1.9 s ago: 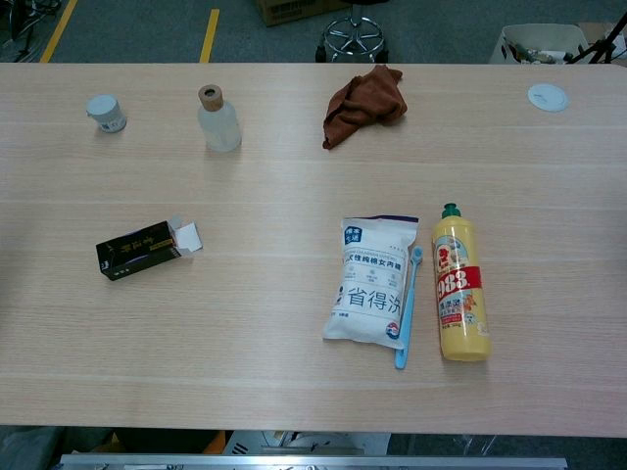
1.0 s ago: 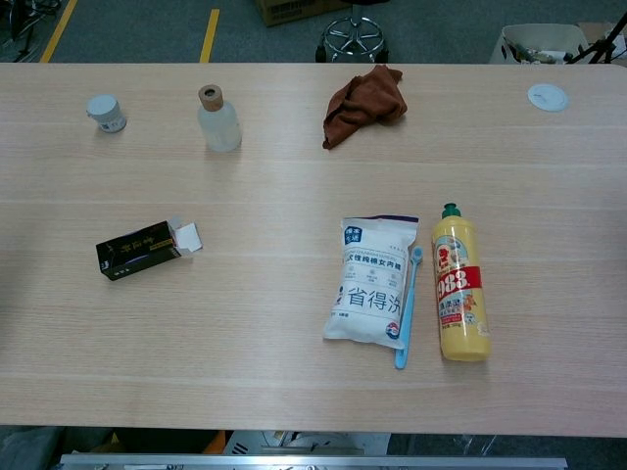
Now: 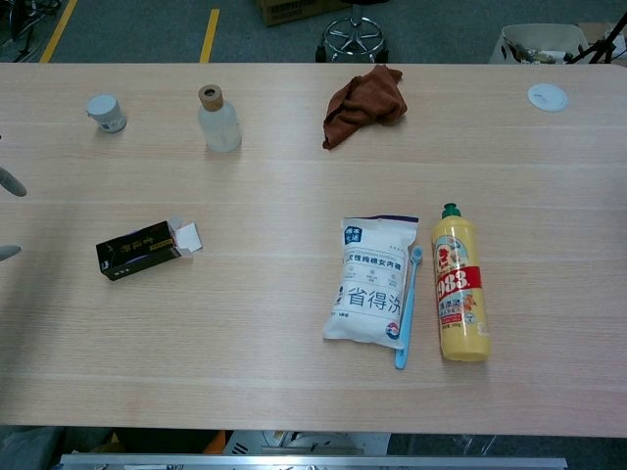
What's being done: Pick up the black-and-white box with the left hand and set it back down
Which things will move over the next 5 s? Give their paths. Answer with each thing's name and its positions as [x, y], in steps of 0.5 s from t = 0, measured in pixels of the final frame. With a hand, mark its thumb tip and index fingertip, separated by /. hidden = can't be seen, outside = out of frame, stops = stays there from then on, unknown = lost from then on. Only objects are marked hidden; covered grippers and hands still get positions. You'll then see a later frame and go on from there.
left robot hand: [19, 249]/[24, 193] [75, 258]/[85, 206] [98, 268]/[109, 218] [115, 272]/[126, 224] [116, 270]/[124, 224] [108, 261]/[115, 215] [102, 256]/[109, 211] [104, 256]/[112, 213] [104, 256]/[113, 217] [102, 258]/[107, 221] [101, 256]/[105, 220]

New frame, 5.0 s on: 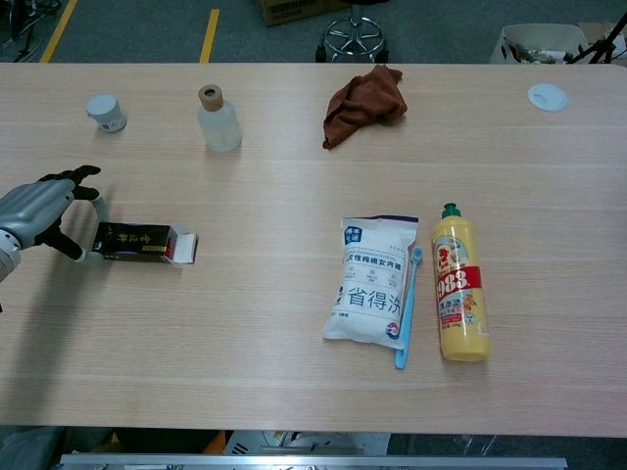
black-and-white cardboard box: [141, 244] [133, 217] [106, 182] [81, 168] [76, 142] [61, 138] [58, 152] [80, 197] [100, 234] [111, 256] [112, 258]
left robot hand: [101, 256]/[105, 220] [90, 223]/[99, 187] [70, 188]/[81, 149] [44, 170]/[62, 132] [33, 143]/[51, 104] [20, 143]/[37, 103] [14, 159]/[25, 117] [34, 206]/[37, 166] [49, 241]/[56, 198] [47, 242]/[57, 184] [19, 190]/[20, 121]

